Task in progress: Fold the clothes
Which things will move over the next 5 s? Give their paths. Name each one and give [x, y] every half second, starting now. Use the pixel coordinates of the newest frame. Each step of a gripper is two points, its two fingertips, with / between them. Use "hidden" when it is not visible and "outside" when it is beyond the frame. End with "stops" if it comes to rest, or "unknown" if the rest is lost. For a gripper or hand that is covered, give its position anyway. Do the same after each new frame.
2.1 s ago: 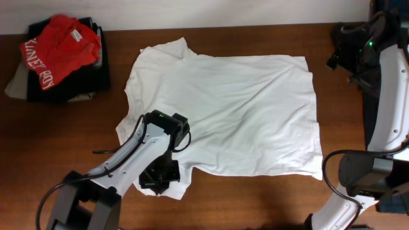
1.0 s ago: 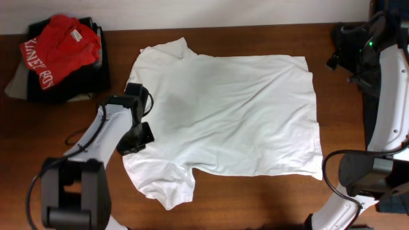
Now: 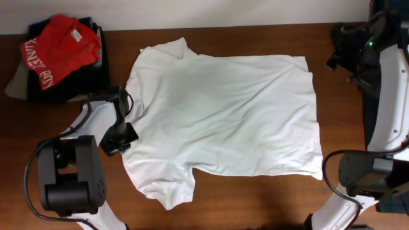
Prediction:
white t-shirt: [219, 118] [219, 118] [219, 118] [214, 120] [209, 122] stops
robot's left gripper: [122, 153]/[122, 153] [138, 143]/[138, 143] [141, 150]/[141, 150] [138, 151]/[138, 151] [128, 152]/[128, 152] [121, 140]/[121, 140] [122, 148]/[122, 148] [122, 146]/[122, 146] [126, 150]/[126, 150] stops
robot's right gripper: [333, 69]/[366, 89] [333, 69]/[366, 89] [333, 69]/[366, 89] [333, 69]/[366, 89] [333, 69]/[366, 89] [333, 61]/[365, 81] [308, 114]/[308, 114] [300, 156]/[300, 156] [286, 168]/[286, 168] [288, 175]/[288, 175] [305, 175]/[305, 175]

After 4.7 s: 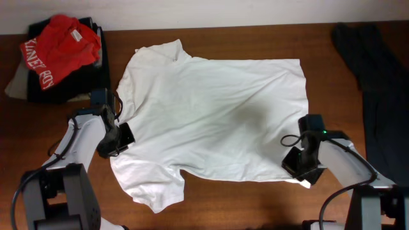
white t-shirt: [208, 122] [208, 122] [208, 122] [208, 122] [208, 122] [208, 122] [214, 123] [220, 123] stops
robot's left gripper: [124, 149]/[124, 149] [123, 150]/[125, 149] [116, 155]/[135, 144] [111, 149]/[131, 139] [111, 149]/[130, 139] [111, 149]/[130, 139] [111, 149]/[130, 138] [115, 148]/[134, 138] [143, 149]/[144, 149] [152, 186]/[152, 186] [166, 201]/[166, 201]
robot's right gripper: [293, 175]/[293, 175] [310, 175]/[310, 175] [315, 177]/[315, 177] [306, 163]/[307, 163] [288, 168]/[288, 168] [287, 170]/[287, 170] [294, 169]/[294, 169] [323, 150]/[323, 150] [315, 131]/[315, 131] [241, 130]/[241, 130] [208, 154]/[208, 154]

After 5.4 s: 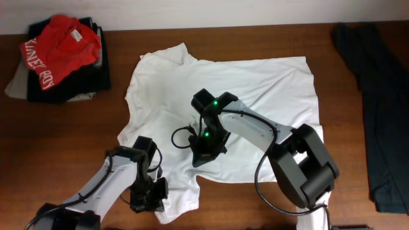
robot's left gripper: [163, 210]/[163, 210] [160, 220]/[160, 220] [156, 229]/[156, 229] [158, 209]/[158, 209] [165, 204]/[187, 197] [177, 212]/[199, 206] [191, 214]/[191, 214] [169, 208]/[169, 208] [153, 209]/[153, 209] [144, 201]/[144, 201] [144, 201]/[144, 201]
robot's right gripper: [194, 166]/[194, 166] [198, 176]/[199, 176] [212, 172]/[212, 172] [227, 159]/[227, 159] [215, 140]/[235, 142] [263, 102]/[295, 112] [300, 104]/[334, 121] [319, 114]/[354, 135] [309, 155]/[337, 178] [312, 163]/[334, 189] [320, 165]/[336, 194]

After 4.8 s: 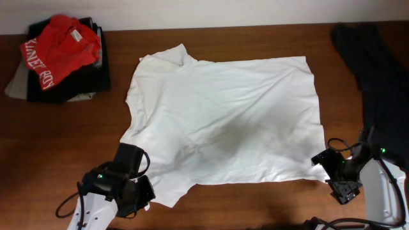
white t-shirt: [220, 123] [220, 123] [220, 123] [220, 123] [220, 124] [221, 123] [222, 122] [224, 118] [222, 109] [221, 104] [221, 102]
robot's left gripper: [144, 201]/[144, 201] [144, 201]/[144, 201] [144, 201]/[144, 201] [144, 201]/[144, 201] [144, 201]/[144, 201] [144, 199]/[144, 199] [147, 179]/[147, 179] [143, 154]/[143, 154] [142, 137]/[142, 137] [138, 118]/[138, 118] [137, 112]/[137, 112]
robot's right gripper: [314, 165]/[332, 193] [320, 171]/[333, 198] [321, 179]/[327, 192] [320, 171]/[327, 189] [323, 174]/[326, 181] [319, 178]/[320, 180] [315, 179]/[315, 179] [314, 165]/[314, 165] [316, 144]/[316, 144] [311, 122]/[311, 122] [314, 112]/[314, 112]

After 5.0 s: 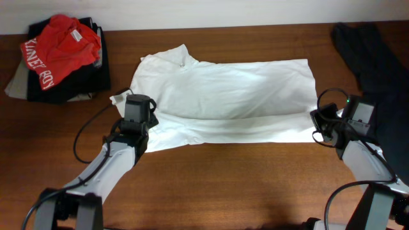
robot's left gripper: [137, 112]/[137, 112] [136, 108]/[136, 108] [126, 111]/[145, 102] [132, 61]/[156, 57] [129, 46]/[152, 44] [139, 58]/[158, 56] [143, 60]/[156, 59] [149, 59]/[151, 59] stops
robot's right gripper: [314, 112]/[314, 112] [314, 106]/[314, 107] [308, 99]/[317, 119] [321, 58]/[342, 75] [305, 70]/[328, 82] [281, 84]/[304, 91] [284, 81]/[305, 88] [288, 51]/[309, 57] [286, 61]/[310, 67] [287, 58]/[311, 64] [293, 60]/[307, 64]

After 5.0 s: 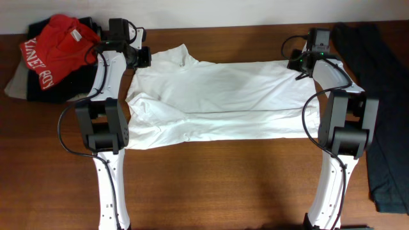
white t-shirt: [221, 100] [221, 100] [221, 101] [223, 103] [223, 108] [223, 111] [221, 116] [220, 121] [219, 124] [218, 125] [216, 126]
robot's left gripper: [149, 60]/[150, 60] [148, 59]/[150, 59] [148, 62]/[148, 62] [145, 59]/[145, 59] [141, 76]/[141, 76] [141, 77]/[141, 77] [139, 95]/[139, 95] [140, 116]/[140, 116] [138, 123]/[138, 123] [129, 133]/[143, 131] [122, 102]/[137, 100]
robot's right gripper: [293, 60]/[307, 64] [301, 63]/[306, 64] [306, 66]/[306, 66] [315, 69]/[316, 69] [318, 73]/[318, 73] [324, 76]/[324, 76] [322, 88]/[323, 88] [322, 98]/[322, 98] [321, 105]/[323, 106] [313, 105]/[329, 111] [309, 99]/[327, 105]

